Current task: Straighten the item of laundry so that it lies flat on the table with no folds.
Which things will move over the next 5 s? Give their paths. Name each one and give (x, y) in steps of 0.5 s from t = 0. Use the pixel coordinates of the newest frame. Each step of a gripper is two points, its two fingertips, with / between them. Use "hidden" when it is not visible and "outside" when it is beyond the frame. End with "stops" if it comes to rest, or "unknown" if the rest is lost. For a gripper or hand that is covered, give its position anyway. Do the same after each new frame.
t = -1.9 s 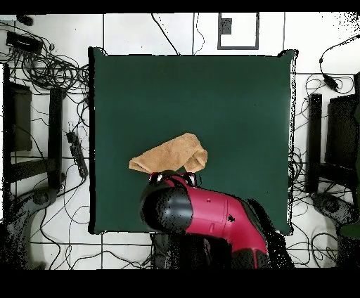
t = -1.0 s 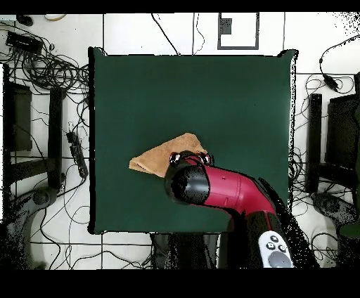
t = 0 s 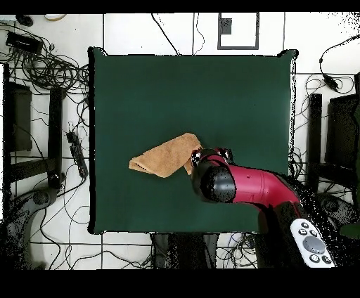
gripper: (205, 149)/(217, 149) (200, 148)/(212, 147) (195, 145)/(206, 144) (190, 144)/(201, 143) (185, 142)/(197, 140) (172, 134)/(184, 132) (142, 139)/(153, 135) (129, 147)/(140, 143) (137, 151)/(147, 146) (142, 153)/(152, 150) (142, 154)/(152, 151)

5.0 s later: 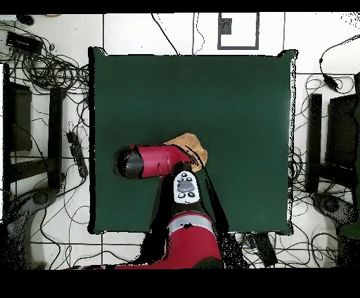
gripper: (141, 154)/(151, 151) (134, 153)/(145, 150) (130, 153)/(140, 152) (126, 171)/(137, 168) (126, 187)/(137, 184) (132, 181)/(142, 178) (134, 172)/(144, 169) (138, 167)/(148, 163) (142, 168)/(152, 164) (146, 171)/(156, 168) (145, 172)/(155, 169)

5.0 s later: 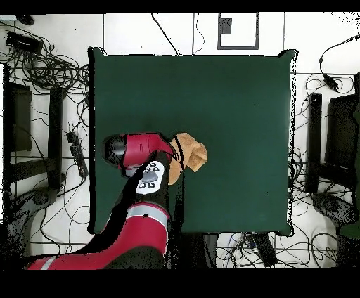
tan towel: (169, 162) (169, 162) (171, 161) (172, 160) (173, 158) (174, 155) hidden (203, 141) (240, 128) (267, 123) (282, 116)
gripper: (145, 172)/(154, 170) (144, 174)/(151, 172) (150, 173)/(150, 173) (150, 174)/(150, 174) (153, 167)/(153, 167) (163, 150)/(163, 150) (179, 136)/(179, 136) (214, 125)/(214, 125) (261, 116)/(261, 116) (300, 116)/(300, 116) (320, 110)/(320, 110)

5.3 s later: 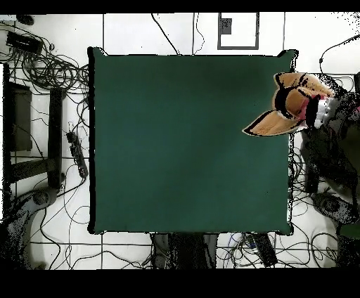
tan towel: (287, 103) (285, 83) (268, 38) (231, 32) (214, 29) (216, 31) (221, 36) (220, 41) (219, 47) (216, 56) (213, 61)
gripper: (330, 101)/(330, 101) (327, 65)/(327, 65) (292, 19)/(292, 19) (244, 16)/(244, 16) (229, 13)/(229, 13) (236, 18)/(236, 18) (234, 26)/(234, 26) (234, 29)/(234, 29) (226, 46)/(226, 46) (218, 59)/(218, 59) (208, 74)/(208, 74)

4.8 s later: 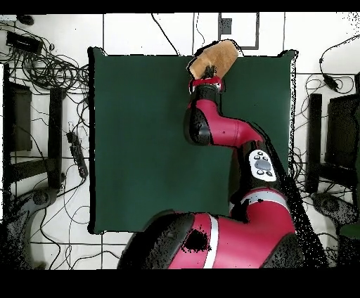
tan towel: (214, 60) (211, 64) (208, 65) (205, 66) (201, 70) (197, 82) (193, 101) (190, 119) (188, 132) (188, 133) (187, 135)
gripper: (211, 67)/(211, 67) (206, 81)/(206, 81) (201, 85)/(201, 85) (191, 88)/(191, 88) (184, 101)/(184, 101) (182, 123)/(182, 123) (181, 144)/(181, 144) (176, 162)/(176, 162) (176, 175)/(176, 175) (177, 175)/(177, 175) (175, 178)/(185, 174)

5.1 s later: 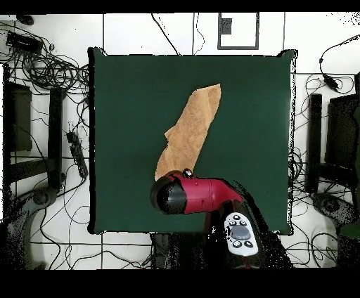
gripper: (179, 177)/(189, 173) (185, 168)/(196, 164) (193, 128)/(206, 125) (186, 96)/(199, 92) (199, 79)/(201, 78) (200, 77)/(200, 77) (198, 74)/(198, 74) (195, 73)/(195, 73) (181, 96)/(181, 96) (172, 102)/(172, 102) (165, 101)/(165, 101)

